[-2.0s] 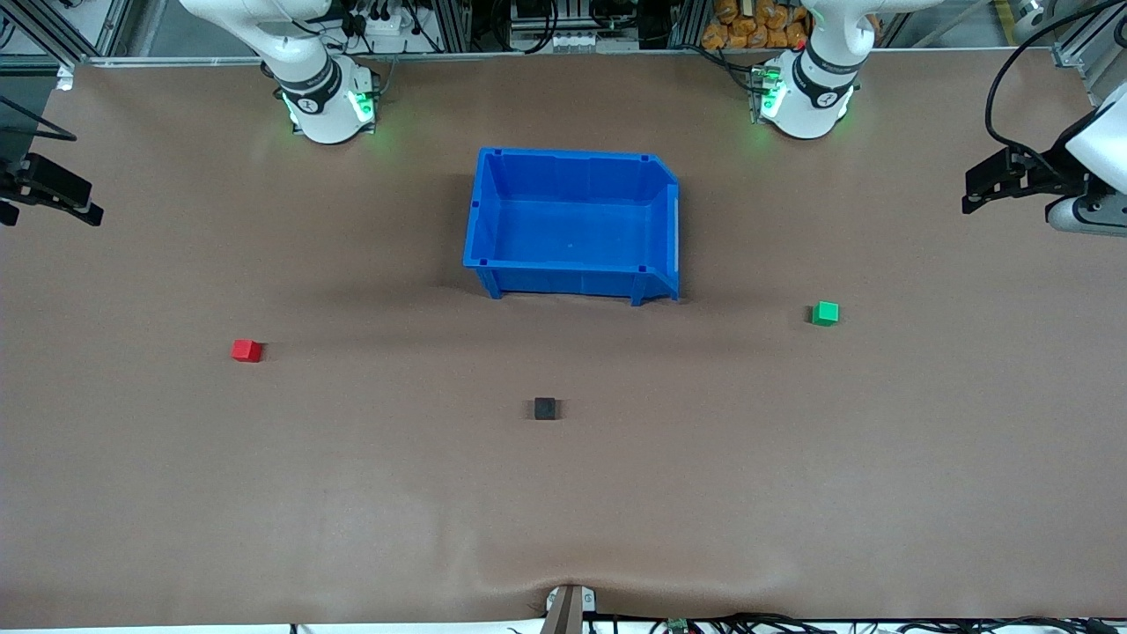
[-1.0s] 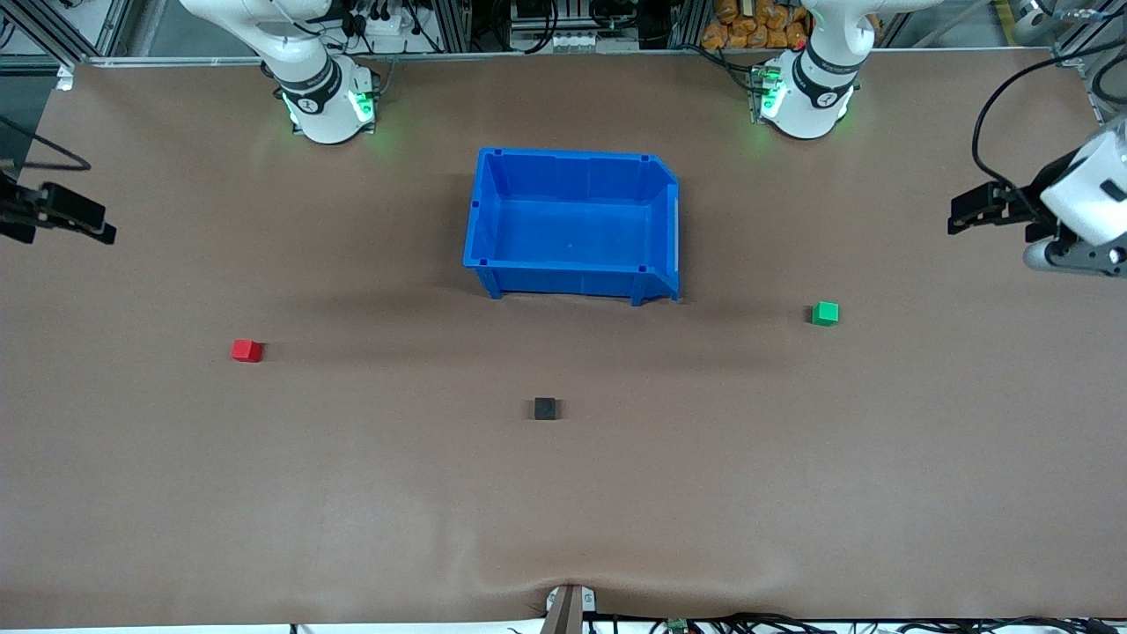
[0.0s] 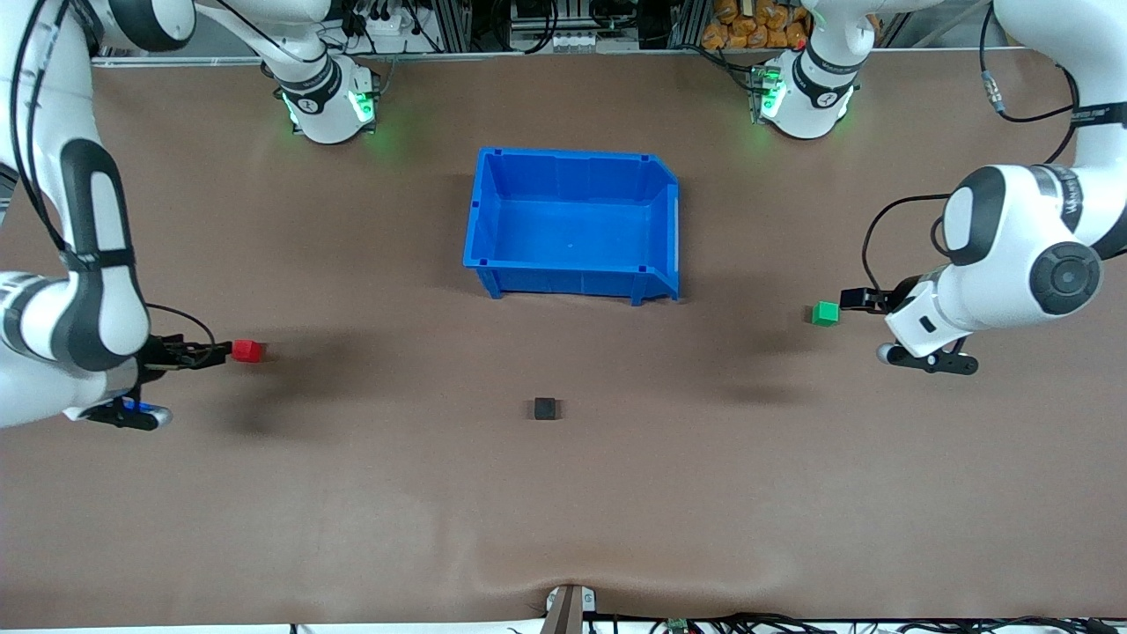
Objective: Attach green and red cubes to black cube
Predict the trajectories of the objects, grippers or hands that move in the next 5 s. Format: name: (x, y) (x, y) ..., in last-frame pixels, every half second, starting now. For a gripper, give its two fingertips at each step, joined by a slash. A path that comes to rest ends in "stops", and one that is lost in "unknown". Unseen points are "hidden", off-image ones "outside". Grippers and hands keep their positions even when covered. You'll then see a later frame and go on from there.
red cube: (247, 350) (247, 350) (247, 350) (290, 359) (386, 377) (468, 402) (494, 407) (512, 405) stops
green cube: (826, 313) (824, 315) (822, 315) (822, 315) hidden (814, 319) (767, 341) (690, 371) (643, 404) (614, 409) (589, 398)
robot's left gripper: (848, 309)/(901, 315) (827, 313)/(874, 318) (811, 318)/(855, 321) (806, 318)/(851, 322) (806, 323)/(839, 327) (814, 327)/(832, 326) (769, 357)/(784, 344) (693, 385)/(697, 365) (654, 414)/(650, 394) (624, 419)/(621, 399) (598, 407)/(597, 388)
robot's right gripper: (184, 338)/(229, 345) (211, 342)/(251, 349) (238, 346)/(260, 348) (259, 359)/(275, 363) (382, 365)/(393, 381) (479, 400)/(479, 421) (502, 397)/(500, 417) (521, 398)/(518, 417) (525, 398)/(522, 418) (529, 393)/(524, 426) (486, 400)/(482, 449)

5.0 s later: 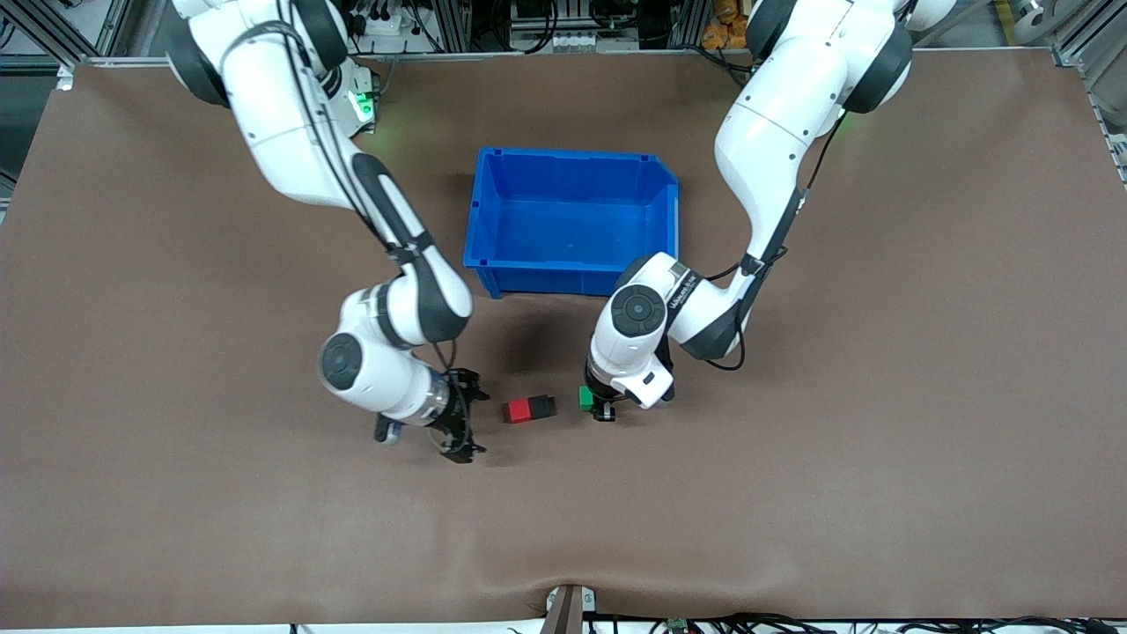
green cube: (588, 398) (570, 402) stops
robot's left gripper: (598, 407)/(597, 388) (579, 413)/(578, 394) (573, 412)/(572, 393) (570, 412)/(568, 394) (568, 420)/(565, 391) (578, 440)/(574, 394) (669, 435)/(671, 379) (792, 409)/(812, 352) (898, 326)/(940, 287) (934, 255)/(1000, 244) (948, 208)/(1022, 214)
robot's right gripper: (484, 400)/(481, 448) (352, 365)/(373, 411) (184, 371)/(229, 396) (38, 314)/(108, 305) (29, 207)/(100, 195) outside/(66, 195) outside/(66, 199) outside/(78, 199) stops

